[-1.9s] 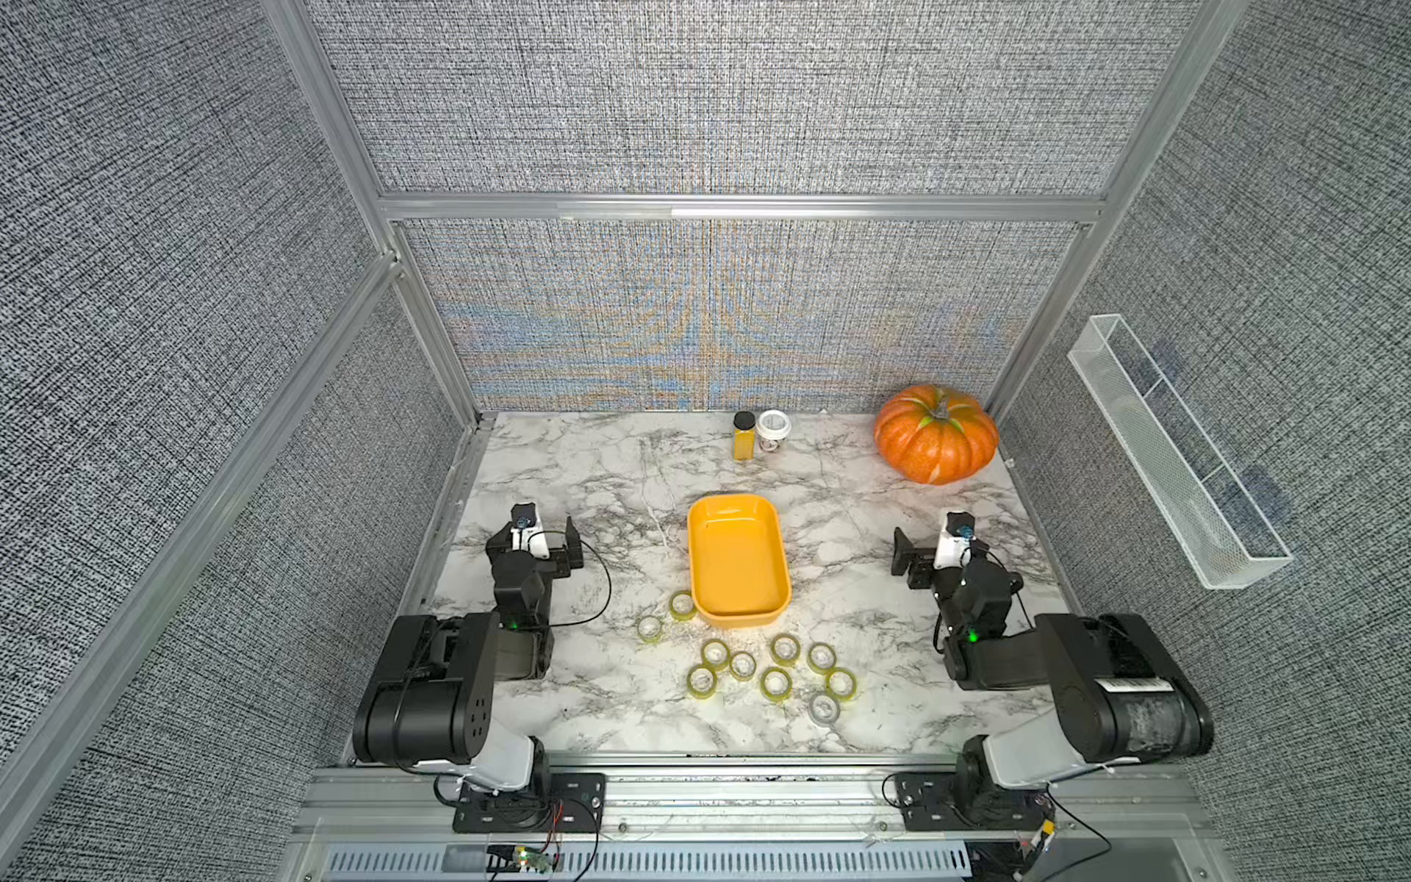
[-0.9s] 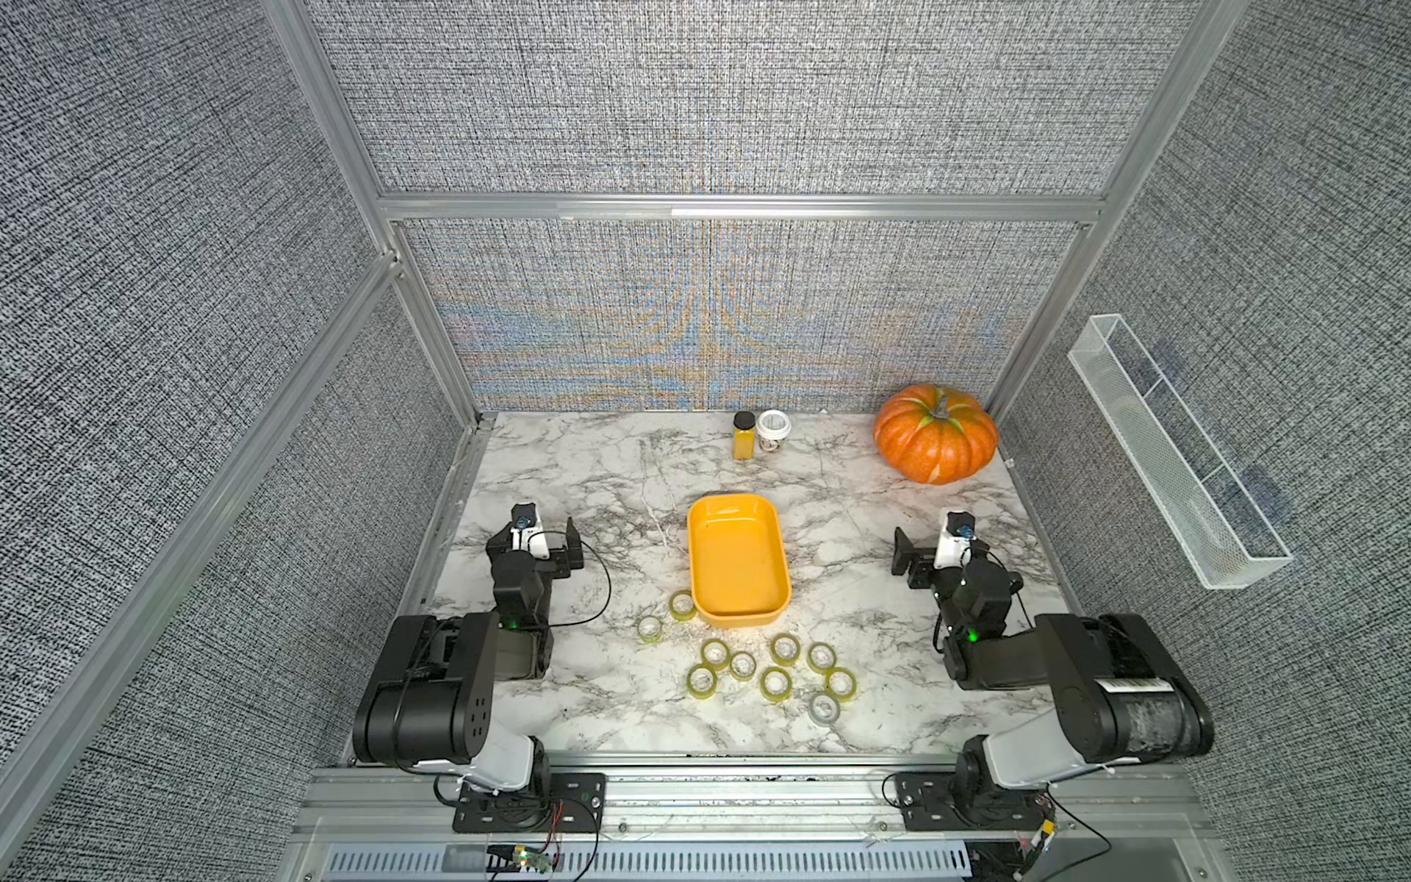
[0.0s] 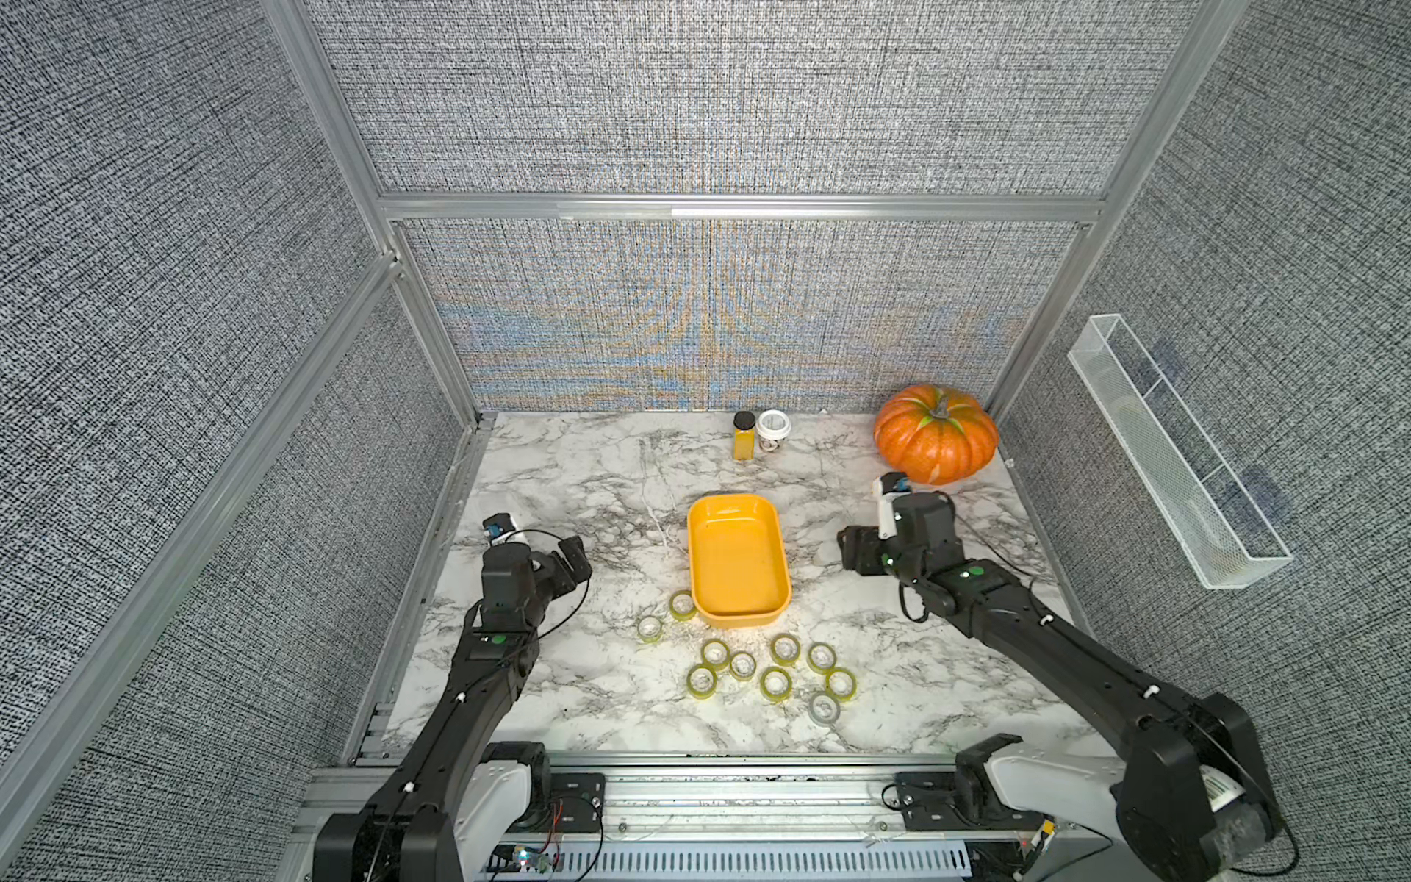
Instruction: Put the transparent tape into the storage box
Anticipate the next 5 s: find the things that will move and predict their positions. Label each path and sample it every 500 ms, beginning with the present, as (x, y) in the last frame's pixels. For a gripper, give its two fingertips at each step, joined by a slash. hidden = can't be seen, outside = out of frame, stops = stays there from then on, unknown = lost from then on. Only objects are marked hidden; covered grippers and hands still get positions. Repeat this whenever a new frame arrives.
robot's left gripper: (529, 563)/(578, 540) (586, 577)/(631, 558) (621, 562)/(667, 547) (637, 563)/(685, 550) (634, 558)/(682, 544) stops
robot's right gripper: (840, 536)/(881, 535) (814, 622)/(847, 617) (803, 661)/(830, 655) (799, 675)/(823, 667) (804, 665)/(828, 656) (828, 644)/(853, 639) (817, 642)/(845, 637) (831, 652)/(859, 649) (830, 624)/(860, 622) (819, 646)/(845, 640) (834, 641)/(838, 640)

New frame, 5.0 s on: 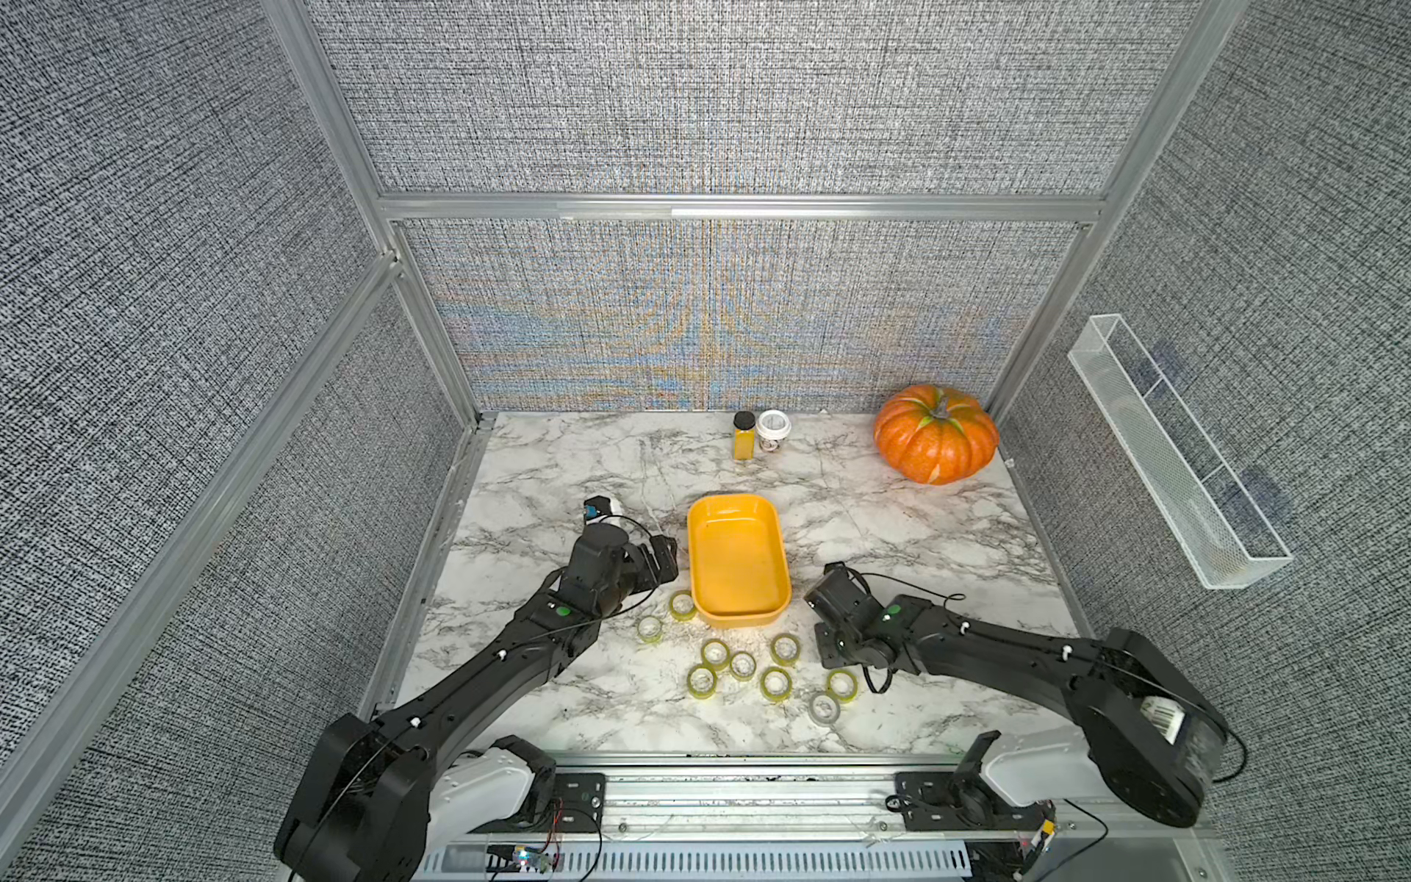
robot's left gripper: (625, 557)/(674, 543) (613, 523)/(665, 507) (583, 521)/(631, 496) (599, 558)/(645, 536) (622, 570)/(668, 551) (638, 582)/(684, 564) (613, 595)/(660, 573) (614, 569)/(664, 551) (615, 568)/(665, 550) (611, 569)/(662, 551) (608, 532)/(662, 515)
robot's right gripper: (834, 641)/(838, 640) (810, 548)/(814, 547) (735, 536)/(740, 535) (725, 528)/(748, 522) (802, 591)/(826, 585) (816, 647)/(837, 642) (819, 661)/(839, 658) (822, 687)/(843, 684) (823, 677)/(842, 675) (833, 658)/(837, 657) (820, 569)/(826, 569)

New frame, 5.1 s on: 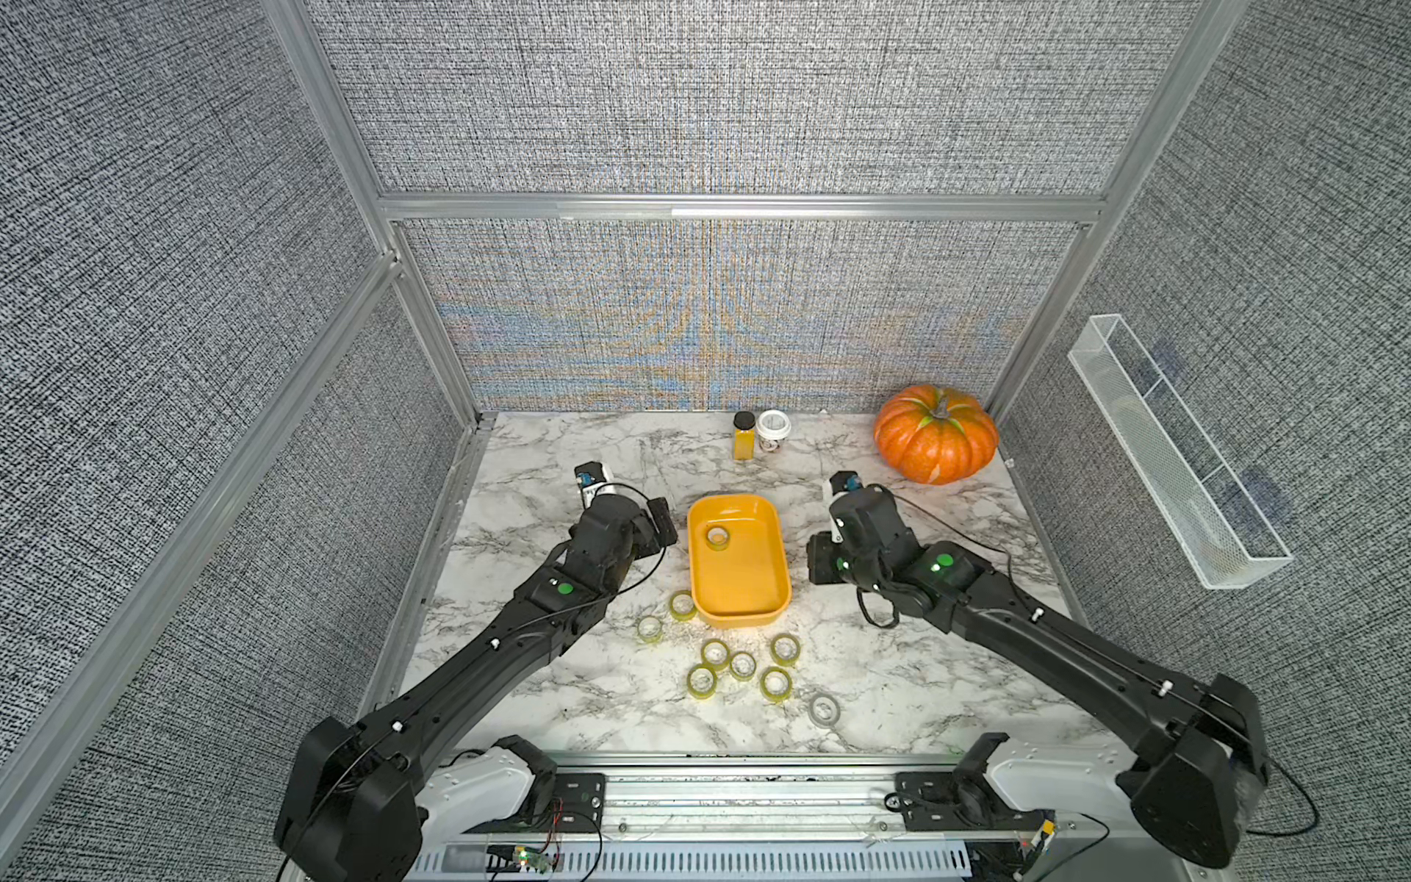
robot's left gripper: (610, 520)/(664, 503) (634, 544)/(685, 526) (635, 549)/(686, 534) (630, 549)/(682, 534) (635, 559)/(686, 547) (665, 556)/(712, 544) (667, 551)/(713, 539) (662, 559)/(707, 544) (652, 561)/(698, 546) stops
robot's right gripper: (809, 547)/(814, 547) (748, 518)/(752, 517) (733, 528)/(737, 527) (726, 520)/(745, 516) (765, 516)/(784, 511) (797, 631)/(814, 626) (804, 698)/(821, 692) (810, 720)/(826, 712) (805, 722)/(820, 714) (810, 708)/(814, 706) (800, 660)/(806, 658)

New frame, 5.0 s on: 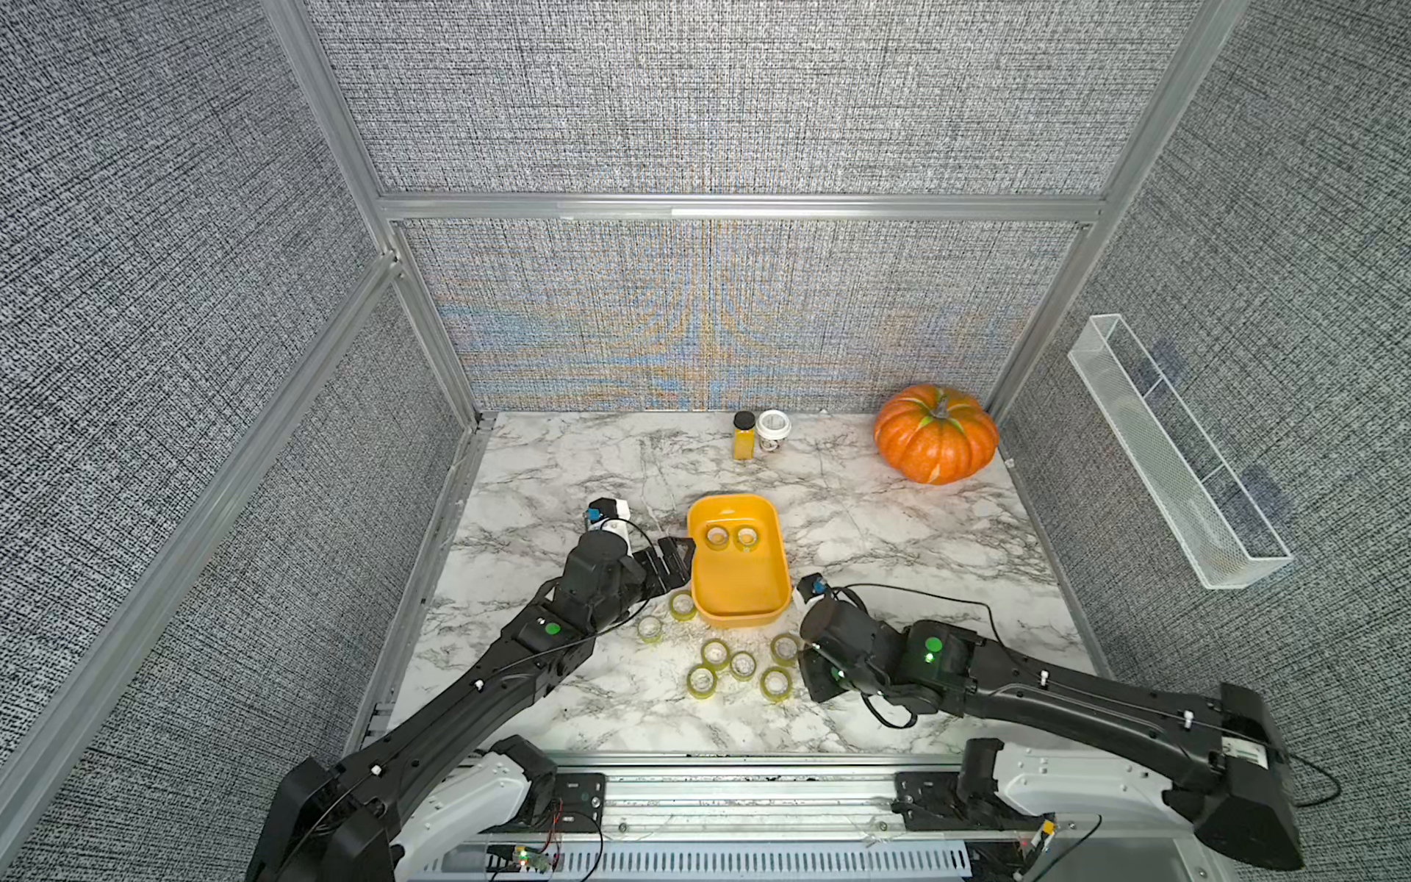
robot's right gripper: (800, 660)/(806, 658) (770, 583)/(775, 582) (718, 569)/(722, 567) (694, 567)/(714, 561) (729, 545)/(753, 538) (766, 601)/(787, 591) (762, 620)/(781, 609) (751, 631)/(771, 619) (777, 659)/(797, 647) (769, 658)/(789, 647) (766, 664)/(784, 653)

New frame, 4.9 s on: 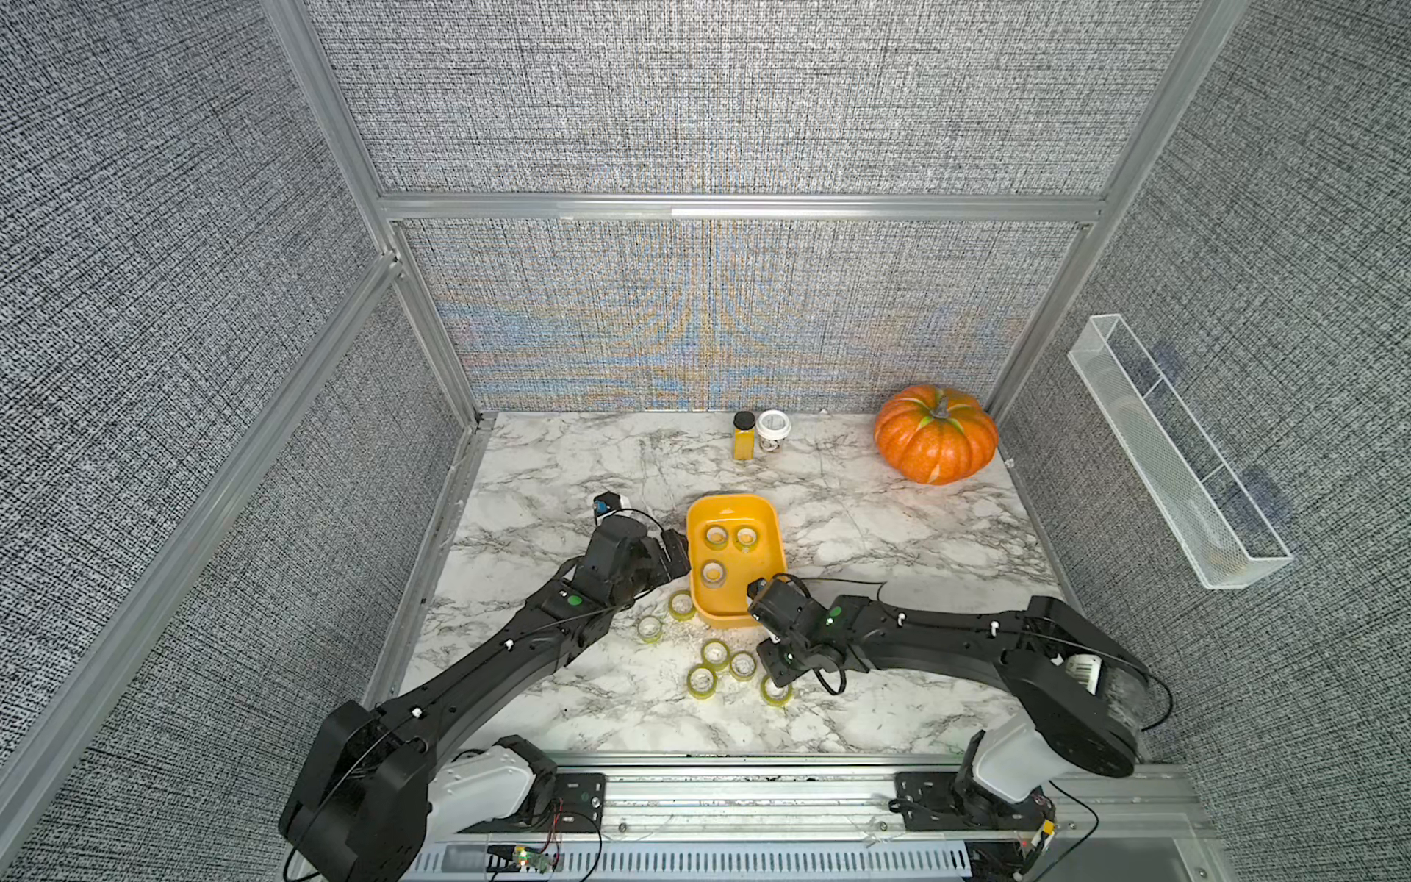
robot's left gripper: (635, 558)/(685, 540) (631, 555)/(681, 537) (624, 560)/(674, 541) (619, 564)/(669, 545) (625, 565)/(675, 547) (621, 566)/(672, 548) (615, 573)/(666, 554) (617, 571)/(667, 553) (618, 573)/(668, 554) (626, 573)/(676, 555) (632, 601)/(679, 581)
robot's right gripper: (765, 664)/(784, 653) (775, 658)/(781, 655) (785, 639)/(790, 636) (787, 604)/(792, 602) (755, 564)/(760, 561) (736, 560)/(740, 557) (737, 566)/(742, 564) (733, 573)/(748, 566) (735, 551)/(754, 543) (744, 591)/(762, 580) (743, 638)/(761, 627)

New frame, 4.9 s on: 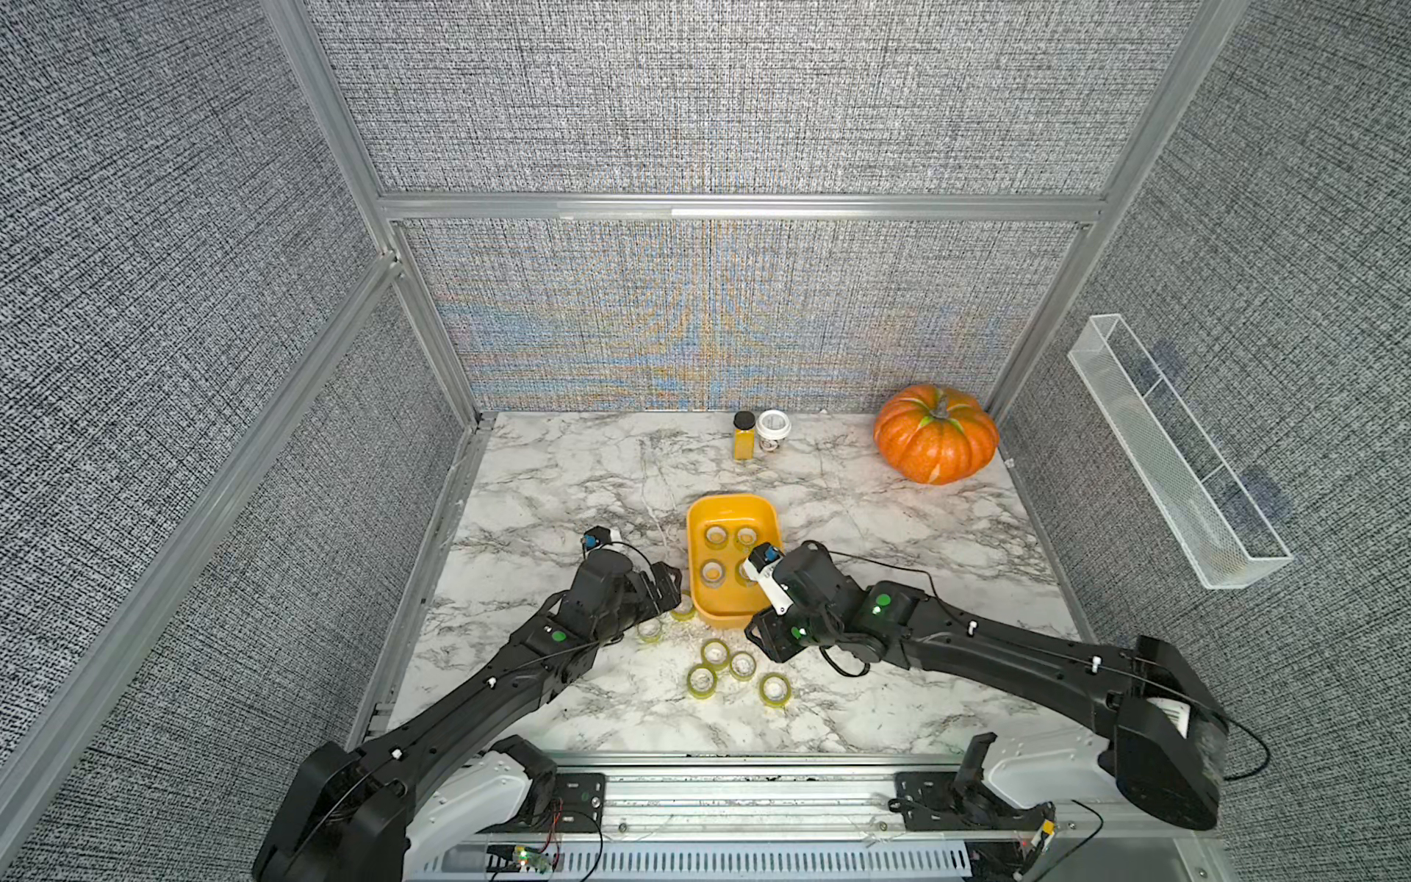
robot's left gripper: (632, 594)/(679, 574) (629, 624)/(676, 607) (621, 636)/(668, 616) (623, 605)/(669, 583) (629, 590)/(676, 569) (622, 593)/(670, 572) (625, 606)/(672, 586) (630, 608)/(677, 587) (633, 609)/(681, 589) (642, 597)/(691, 578) (664, 547)/(715, 529)
robot's right gripper: (745, 634)/(764, 623) (751, 653)/(771, 644) (771, 676)/(792, 668) (774, 683)/(794, 675) (802, 658)/(825, 653) (775, 654)/(796, 648) (754, 681)/(774, 671) (753, 695)/(773, 685) (761, 691)/(771, 686) (778, 659)/(783, 657) (770, 591)/(776, 590)

